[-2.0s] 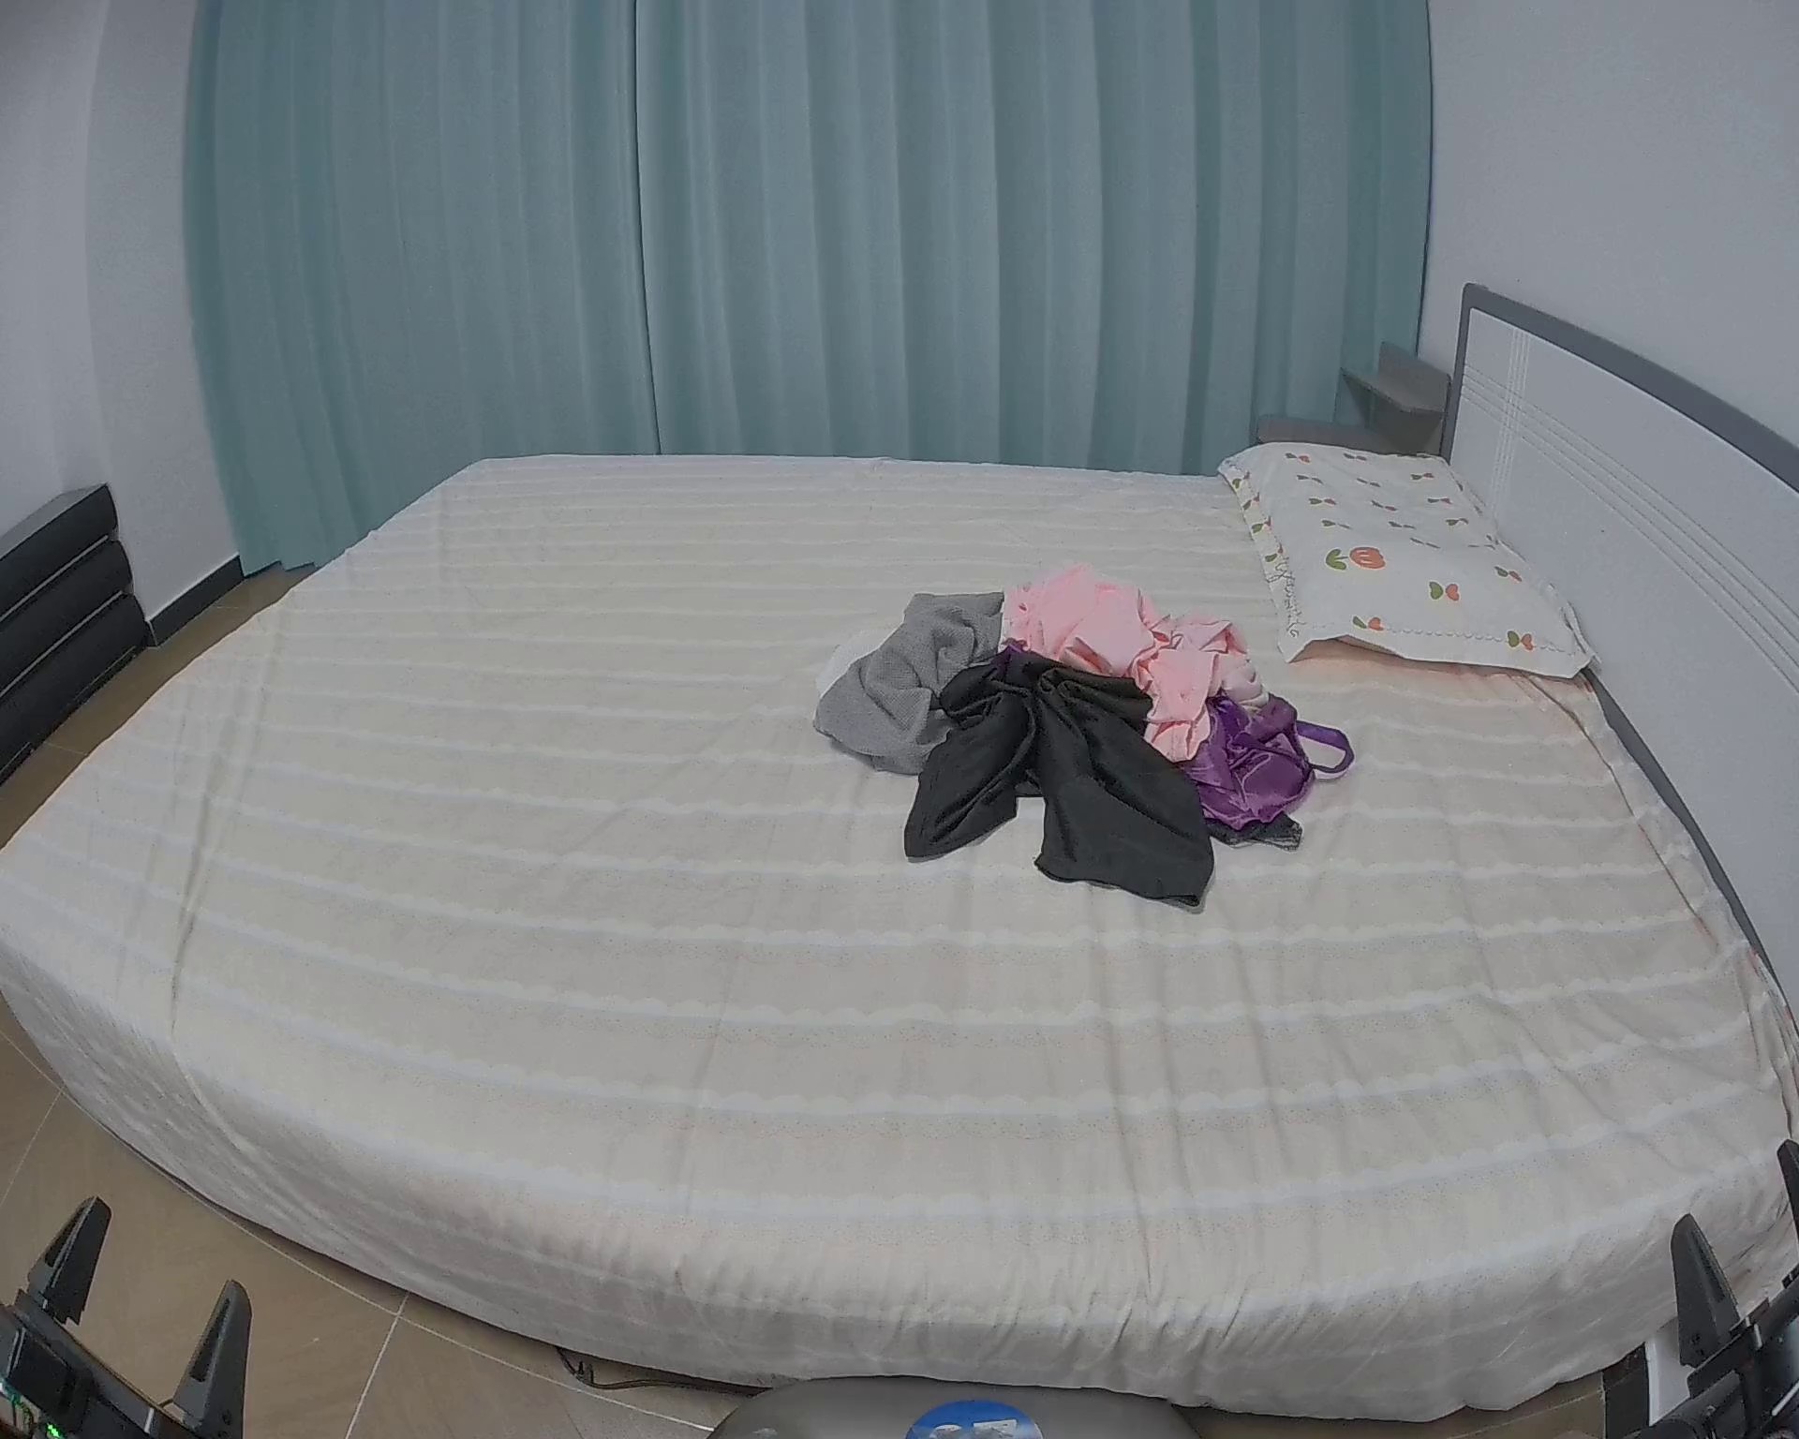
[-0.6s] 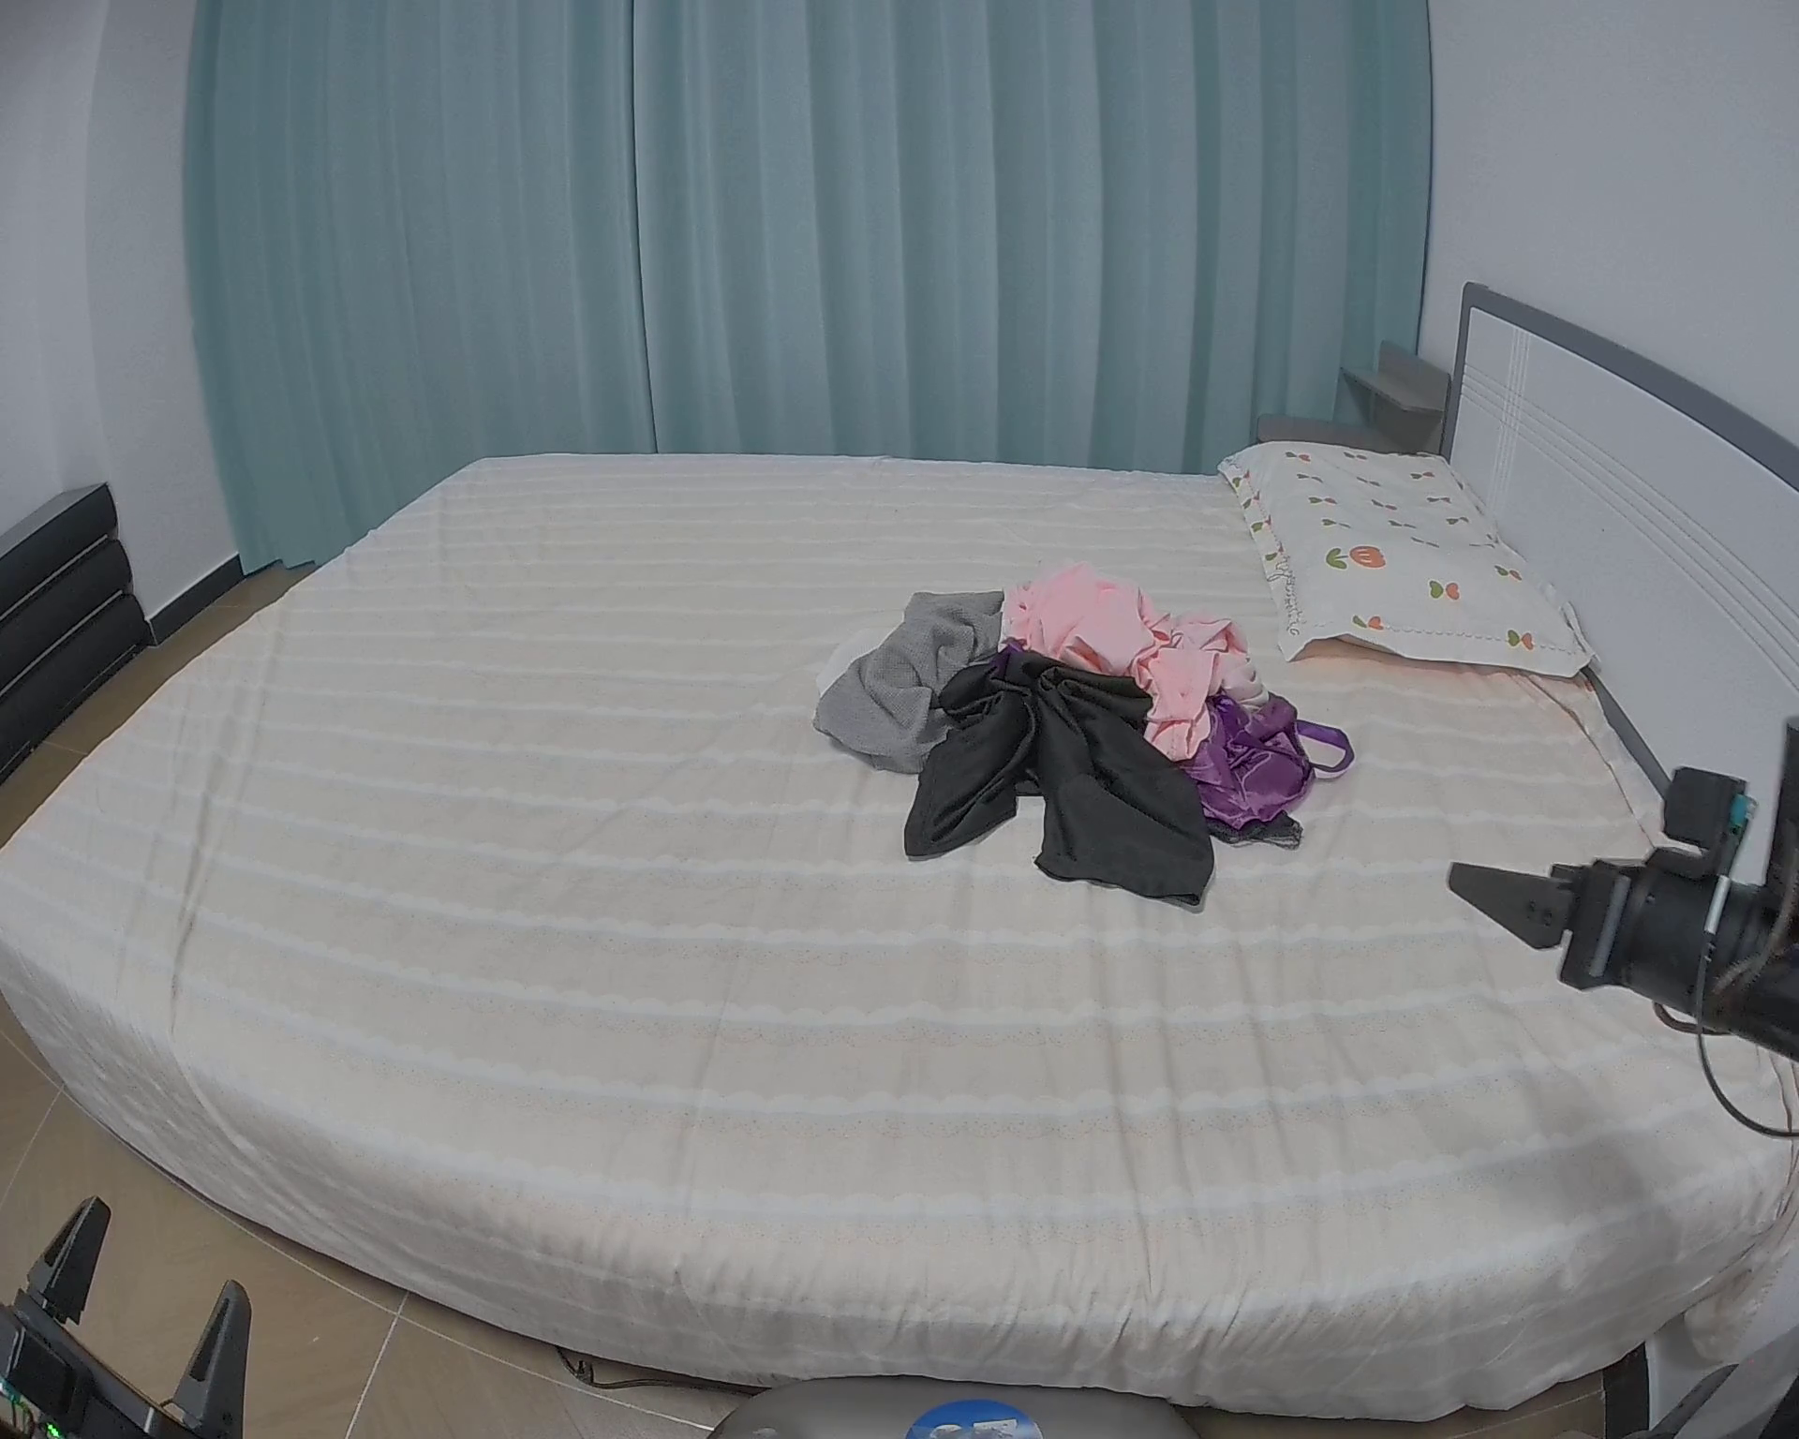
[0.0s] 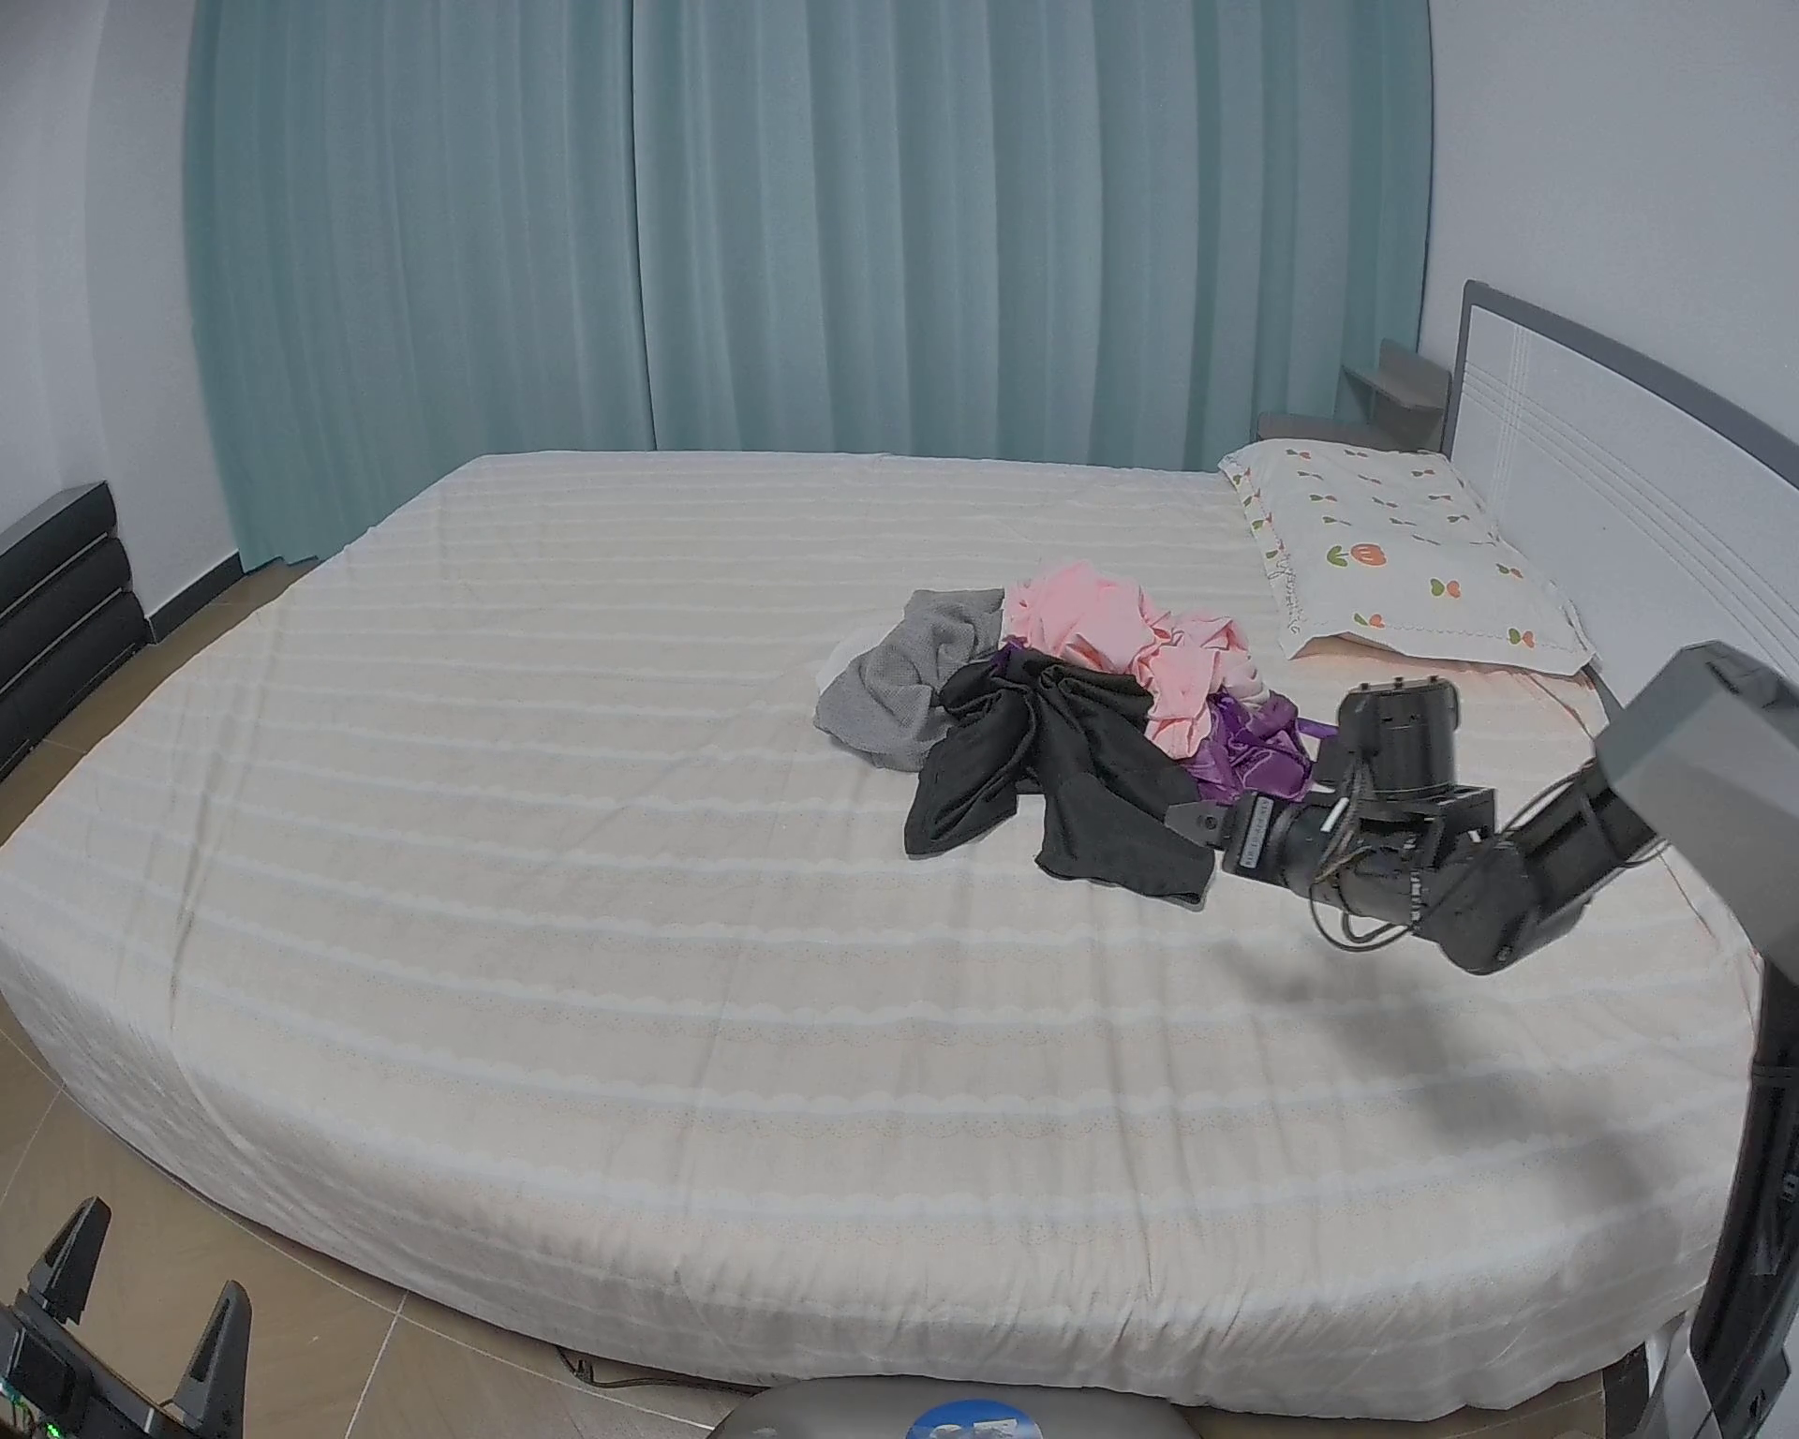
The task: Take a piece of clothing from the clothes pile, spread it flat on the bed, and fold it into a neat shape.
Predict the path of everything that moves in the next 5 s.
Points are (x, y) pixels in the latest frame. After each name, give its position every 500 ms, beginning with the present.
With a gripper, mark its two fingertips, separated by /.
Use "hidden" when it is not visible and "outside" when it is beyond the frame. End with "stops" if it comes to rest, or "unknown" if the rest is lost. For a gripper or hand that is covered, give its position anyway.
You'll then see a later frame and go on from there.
black T-shirt: (1062, 770) (1062, 770) (1062, 770) (1062, 770) (1071, 783) (1082, 823) (1128, 869) (1130, 882) (1133, 896) (1141, 899) (1147, 880)
robot's left gripper: (103, 1203)/(233, 1284) (103, 1203)/(233, 1284) (103, 1203)/(233, 1284) (103, 1203)/(233, 1284) (103, 1203)/(233, 1284) (103, 1203)/(233, 1285) (26, 1113)/(134, 1209) (219, 1083)/(342, 1198) (436, 1032)/(560, 1118) (690, 964)/(819, 1030) (831, 934)/(950, 992)
robot's right gripper: (1177, 820)/(1282, 851) (1131, 863)/(1227, 901) (1119, 851)/(1199, 900) (1156, 870)/(1161, 873) (1180, 911)/(1185, 915) (1229, 841)/(1234, 845) (1340, 764)/(1342, 769) (1365, 780)/(1366, 784) (1368, 783)/(1369, 787) (1389, 781)/(1390, 785) (1388, 739)/(1389, 743)

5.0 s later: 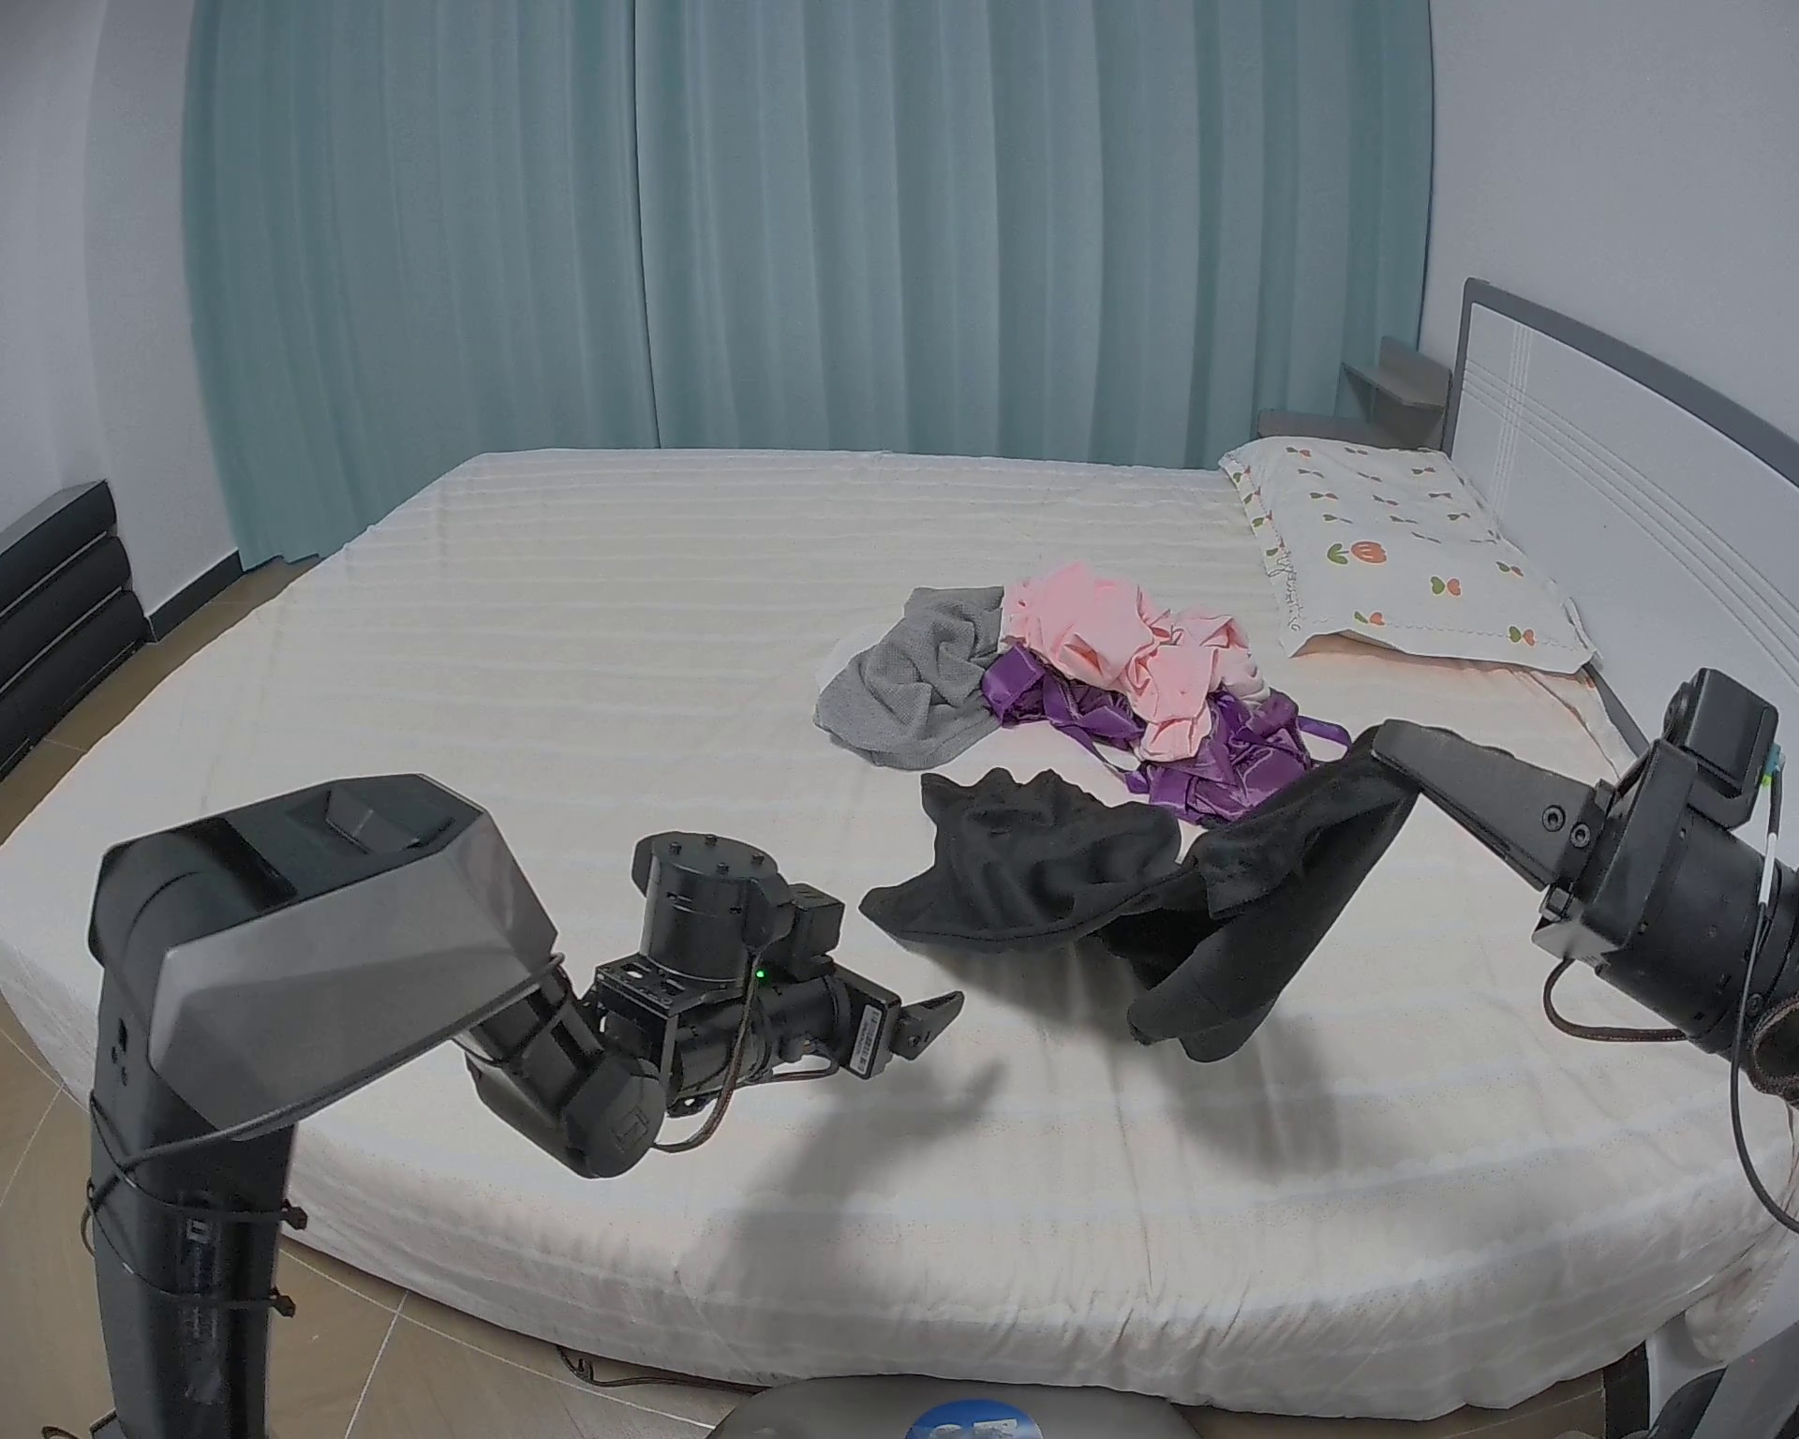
black T-shirt: (1147, 880) (1147, 881) (1140, 892) (1108, 901) (1055, 891) (1009, 887) (997, 911) (989, 919) (999, 912) (1021, 913) (1039, 919)
robot's left gripper: (831, 934)/(950, 992) (878, 901)/(993, 949) (919, 916)/(926, 918) (825, 834)/(832, 834) (627, 623)/(634, 618) (641, 821)/(647, 816) (670, 930)/(676, 926) (680, 908)/(686, 904) (674, 899)/(679, 895) (665, 883)/(671, 878) (658, 873)/(664, 868)
robot's right gripper: (1388, 739)/(1389, 743) (1388, 731)/(1388, 736) (1373, 716)/(1375, 720) (1312, 593)/(1316, 599) (1334, 393)/(1337, 399) (1264, 686)/(1269, 690) (1245, 828)/(1250, 832) (1252, 835)/(1256, 839) (1254, 812)/(1258, 817) (1262, 801)/(1266, 806) (1266, 792)/(1270, 796)

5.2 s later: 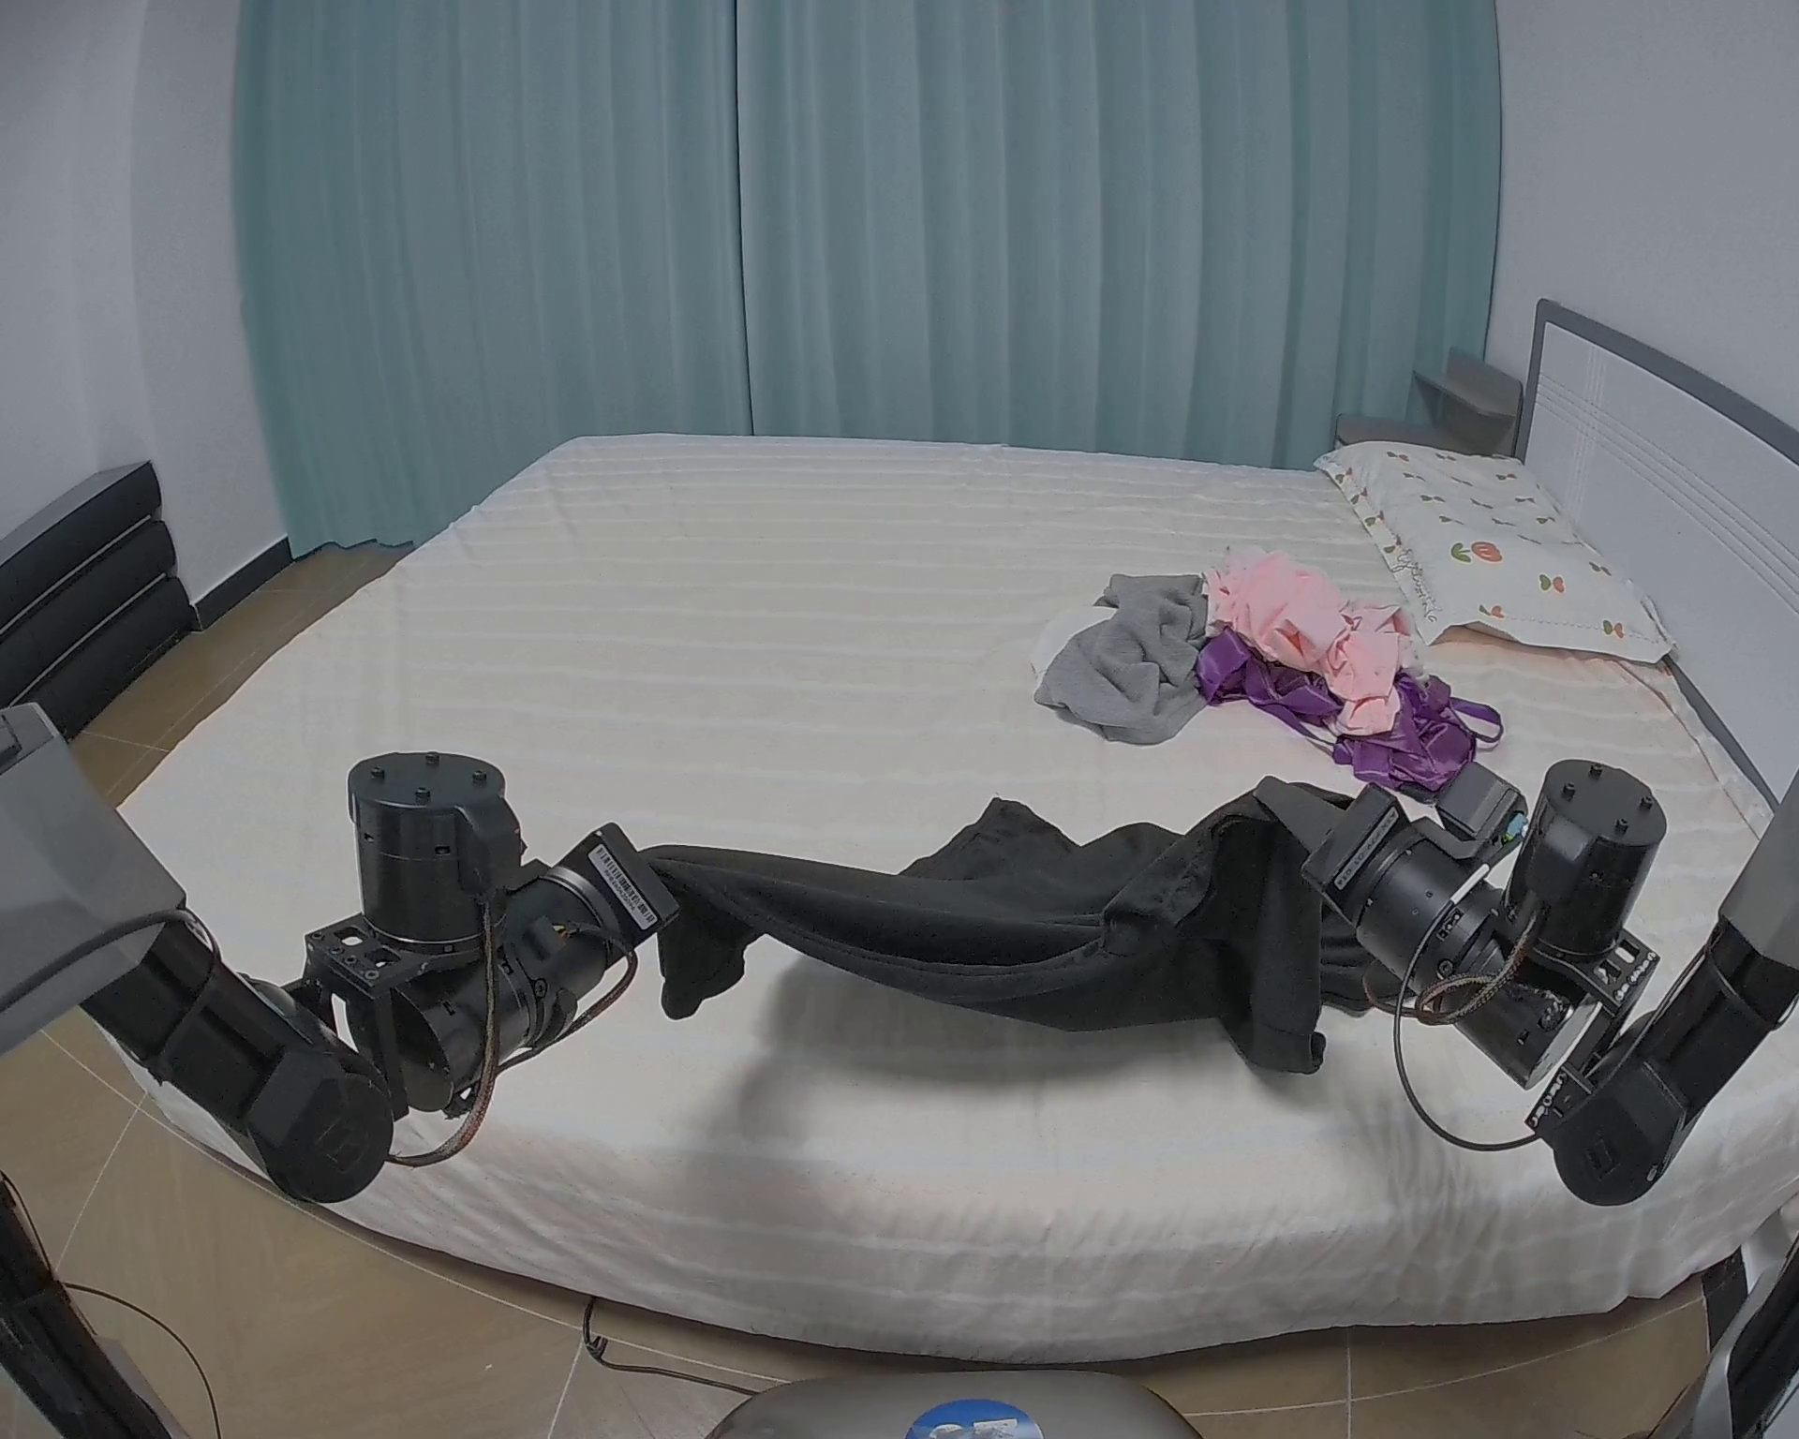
black T-shirt: (1046, 922) (1050, 933) (1058, 945) (1065, 947) (1060, 854) (1047, 792) (1014, 858) (978, 950) (970, 979) (968, 1001) (965, 1024)
robot's left gripper: (650, 868)/(657, 863) (647, 873)/(653, 868) (618, 877)/(624, 872) (598, 897)/(605, 892) (522, 807)/(528, 801) (492, 560)/(498, 552) (631, 591)/(637, 585) (679, 681)/(685, 676) (702, 659)/(708, 655) (715, 694)/(725, 686) (687, 793)/(774, 726)
robot's right gripper: (1267, 792)/(1271, 796) (1275, 785)/(1279, 790) (1283, 777)/(1287, 782) (1360, 783)/(1363, 788) (1518, 653)/(1519, 660) (1563, 293)/(1564, 303) (1338, 412)/(1342, 419) (1259, 573)/(1264, 577) (1262, 609)/(1267, 613) (1242, 651)/(1247, 655) (1175, 706)/(1238, 751)

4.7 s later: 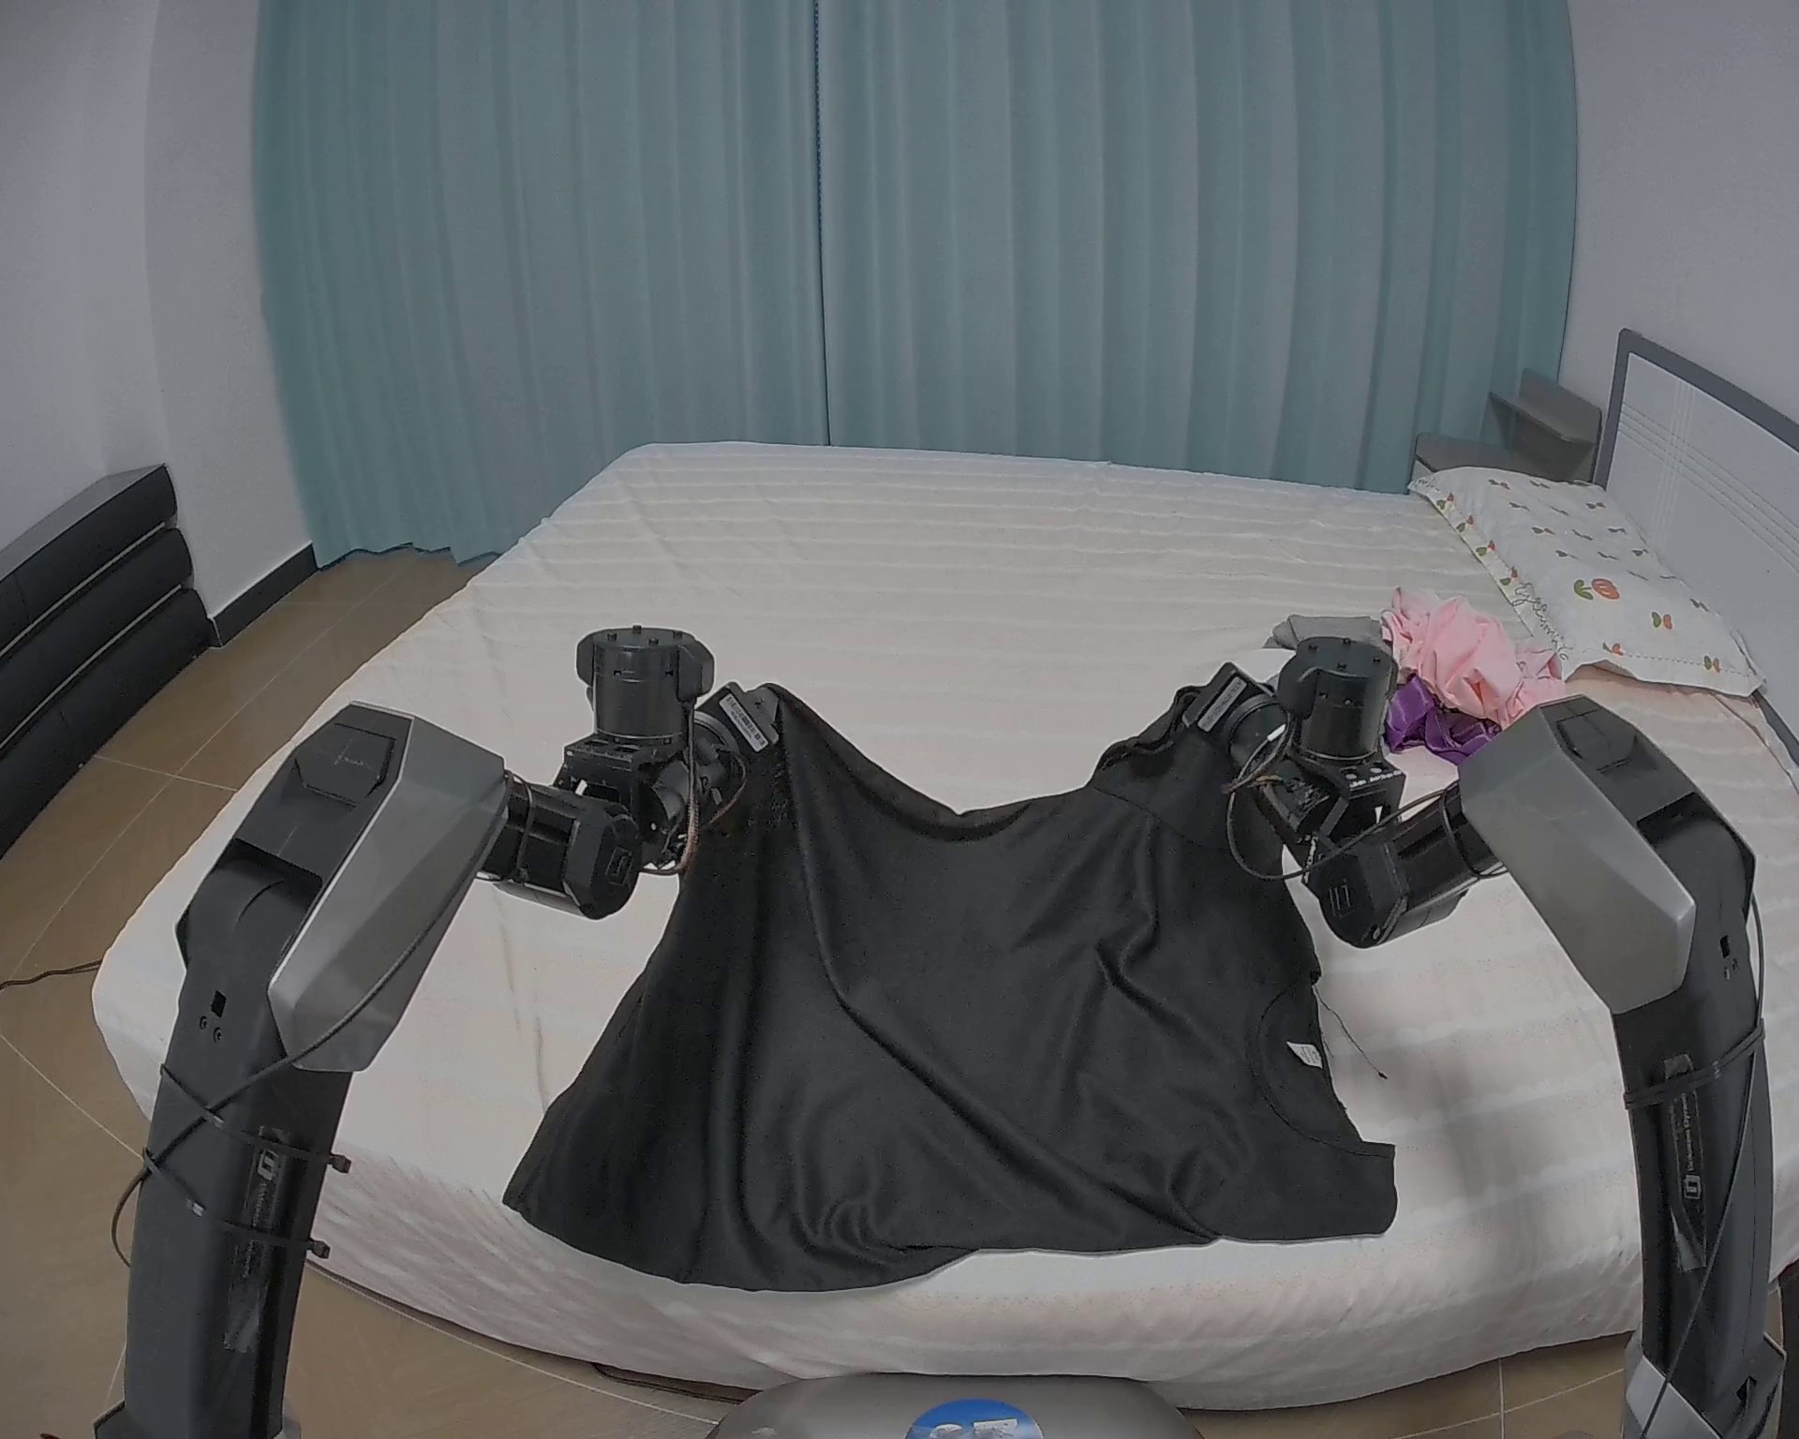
robot's left gripper: (694, 752)/(764, 698) (658, 787)/(743, 719) (621, 846)/(709, 782) (592, 824)/(665, 734) (574, 956)/(653, 863) (565, 1017)/(641, 914) (561, 1024)/(632, 918) (560, 1026)/(631, 921) (558, 1031)/(629, 926) (561, 1027)/(631, 923) (560, 1042)/(631, 939)
robot's right gripper: (1222, 689)/(1227, 692) (1192, 674)/(1271, 737) (1224, 745)/(1302, 807) (1224, 815)/(1294, 889) (1246, 901)/(1323, 967) (1245, 904)/(1321, 967) (1252, 883)/(1324, 947) (1271, 914)/(1290, 931) (1300, 791)/(1303, 795) (1317, 723)/(1321, 727) (1275, 759)/(1340, 825)

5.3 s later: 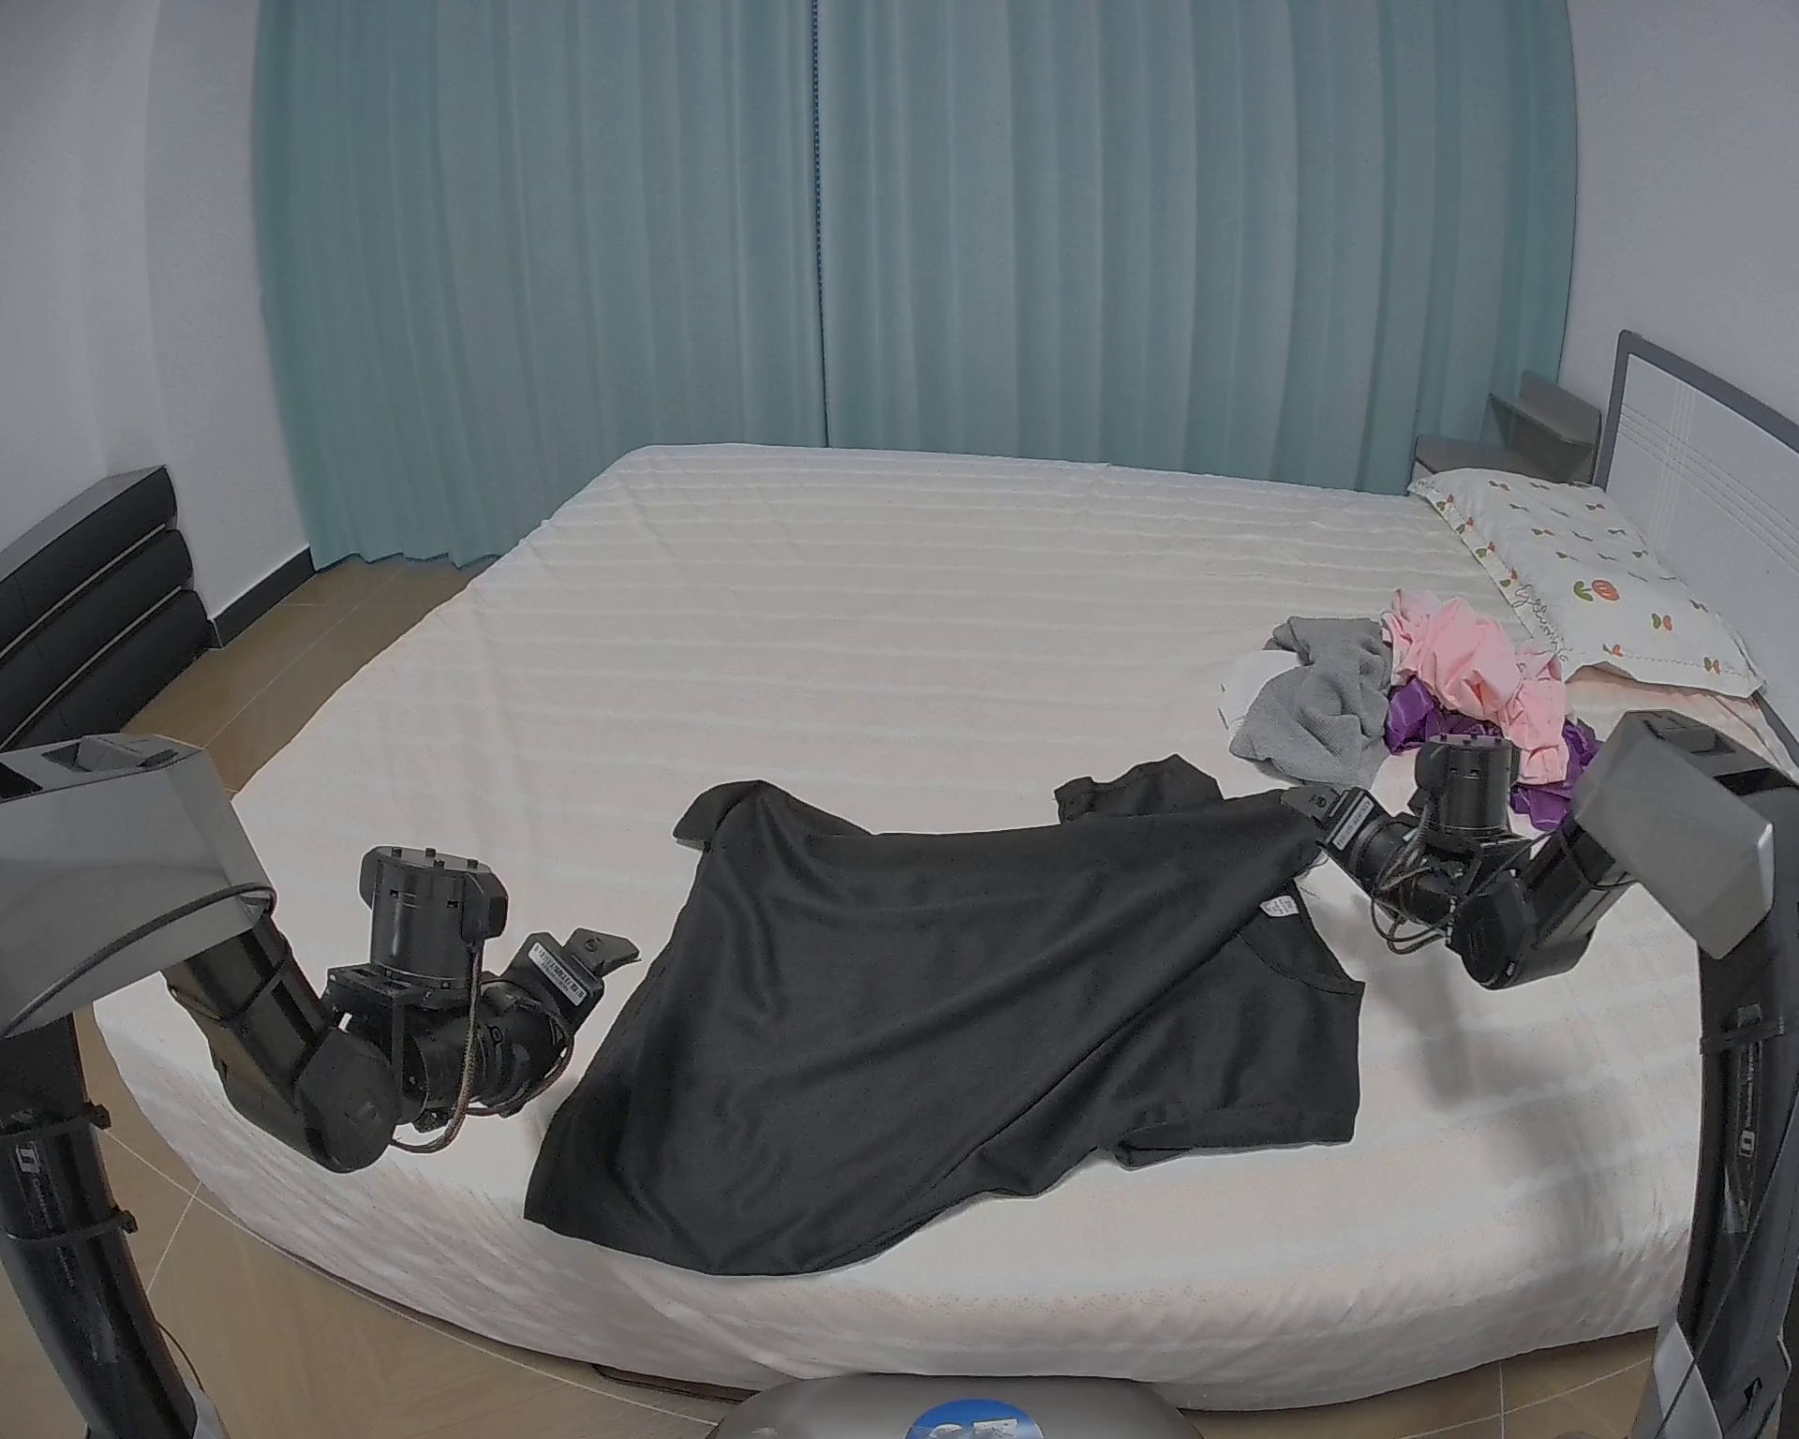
black T-shirt: (950, 1003) (950, 1003) (950, 1003) (950, 998) (946, 959) (944, 950) (944, 949) (944, 948) (945, 945) (947, 941) (946, 930)
robot's left gripper: (556, 1049)/(629, 950) (543, 1065)/(623, 970) (536, 1085)/(621, 996) (537, 1087)/(623, 997) (537, 1093)/(624, 1006) (526, 1150)/(625, 1080) (537, 1166)/(636, 1100) (582, 1143)/(589, 1138) (567, 1094)/(572, 1090) (565, 1048)/(570, 1044) (562, 1026)/(568, 1022)
robot's right gripper: (1295, 798)/(1361, 866) (1348, 898)/(1414, 968) (1373, 967)/(1435, 1037) (1362, 999)/(1426, 1067) (1357, 1006)/(1422, 1073) (1356, 1008)/(1420, 1076) (1349, 1019)/(1414, 1085) (1345, 1022)/(1411, 1088) (1296, 1048)/(1368, 1107) (1263, 1018)/(1335, 1072) (1303, 979)/(1307, 983)

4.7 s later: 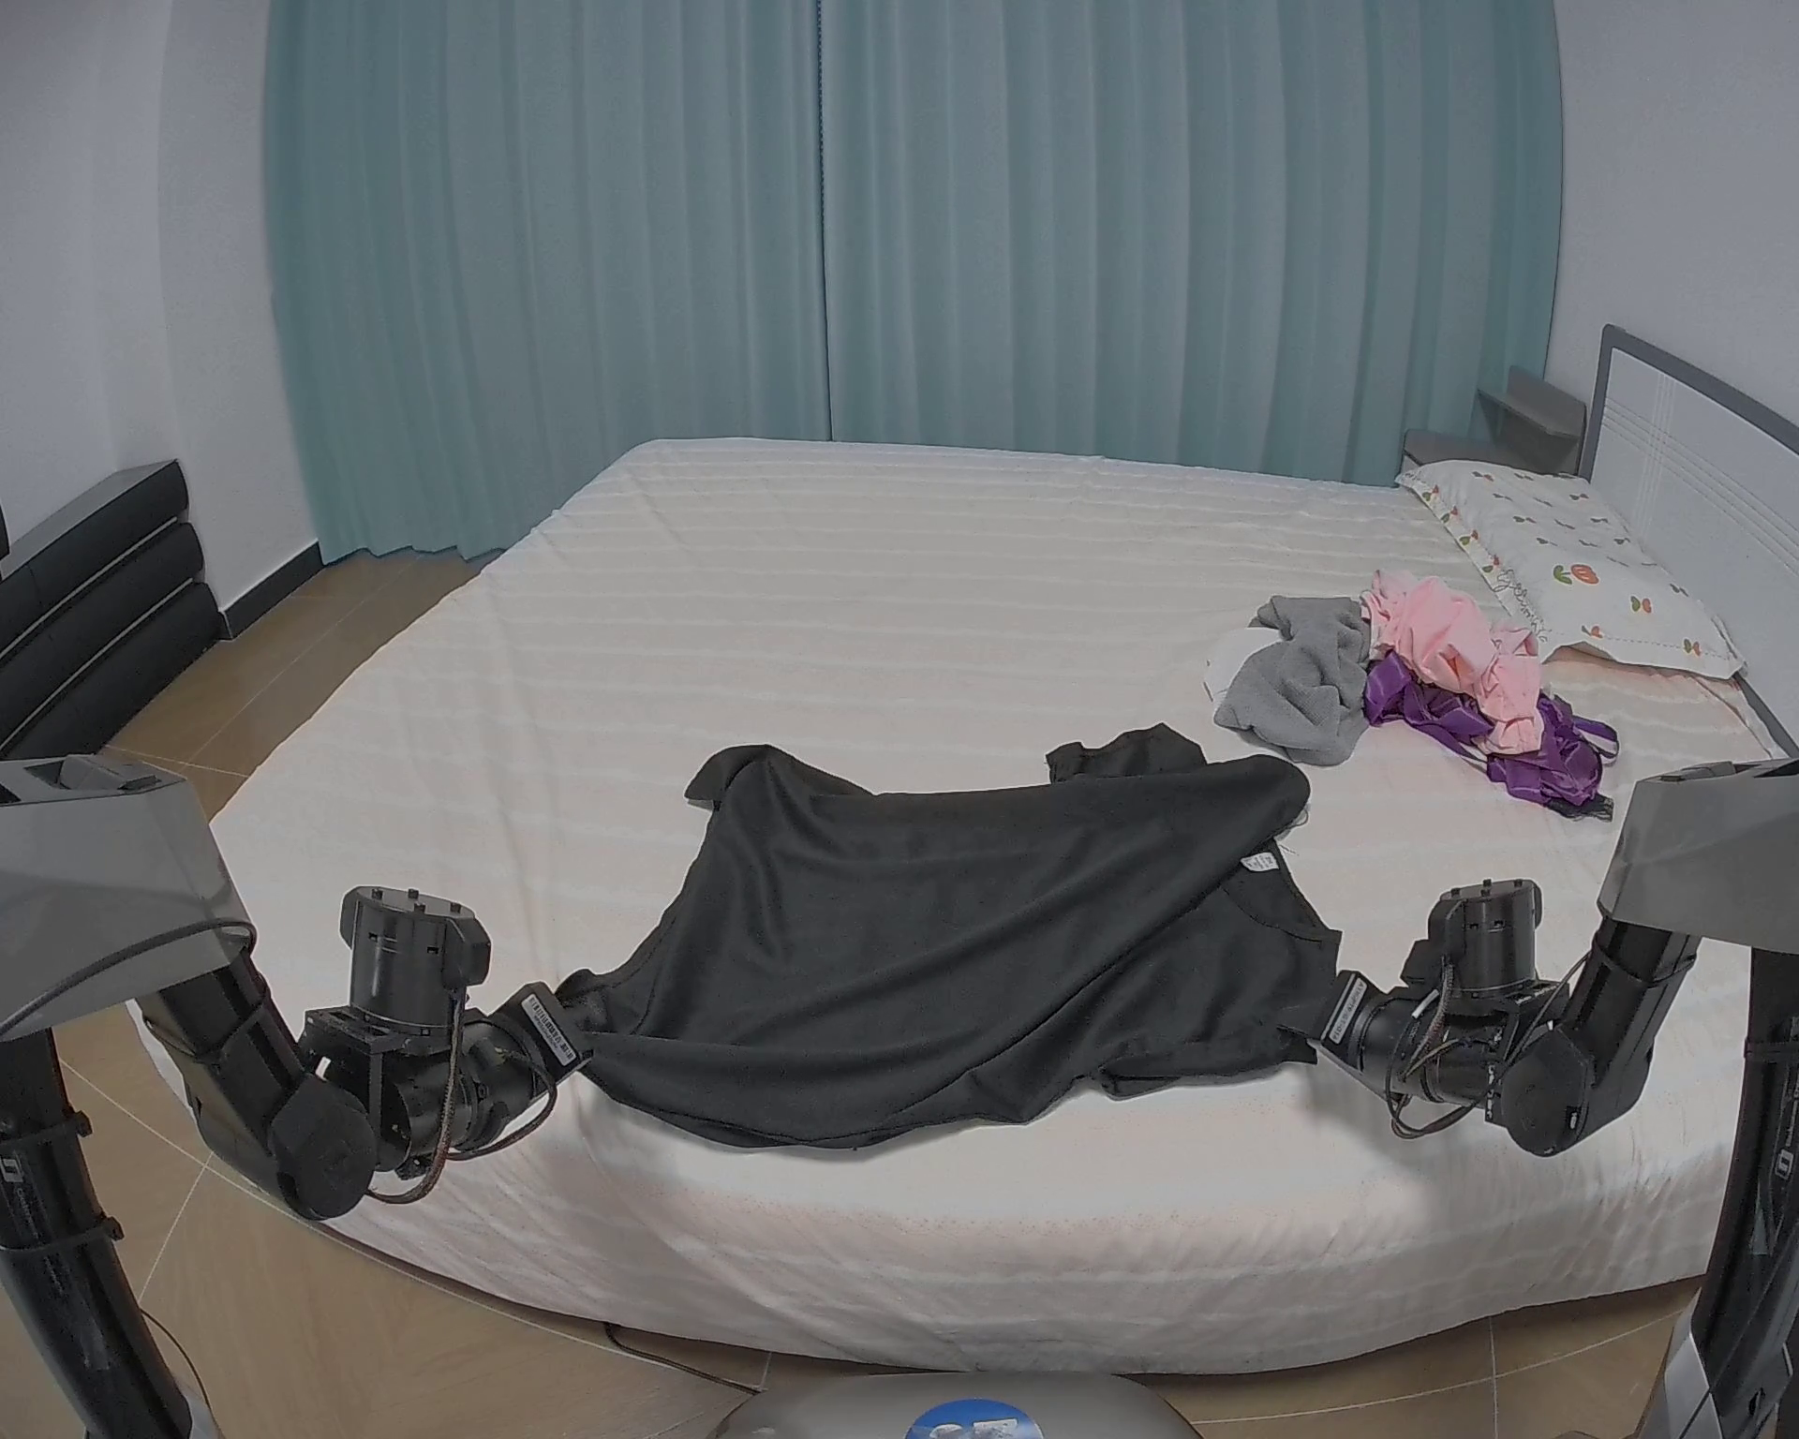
black T-shirt: (947, 939) (944, 925) (942, 911) (942, 912) (942, 913) (942, 913) (942, 913) (959, 932) (977, 951) (995, 970) (995, 970)
robot's left gripper: (565, 1043)/(570, 1039) (562, 1001)/(567, 996) (558, 974)/(562, 969) (559, 989)/(564, 985) (559, 993)/(563, 988) (559, 993)/(564, 988) (559, 994)/(563, 989) (560, 1010)/(565, 1006) (565, 1051)/(571, 1047) (570, 1060)/(576, 1057) (571, 1064)/(577, 1061)
robot's right gripper: (1285, 1020)/(1307, 1037) (1303, 935)/(1308, 939) (1256, 831)/(1260, 837) (1210, 827)/(1279, 901) (1228, 906)/(1303, 981) (1200, 961)/(1278, 1030) (1249, 996)/(1253, 1000) (1340, 1050)/(1344, 1053) (1428, 1175)/(1433, 1177) (1372, 1141)/(1455, 1171) (1313, 1085)/(1397, 1118)

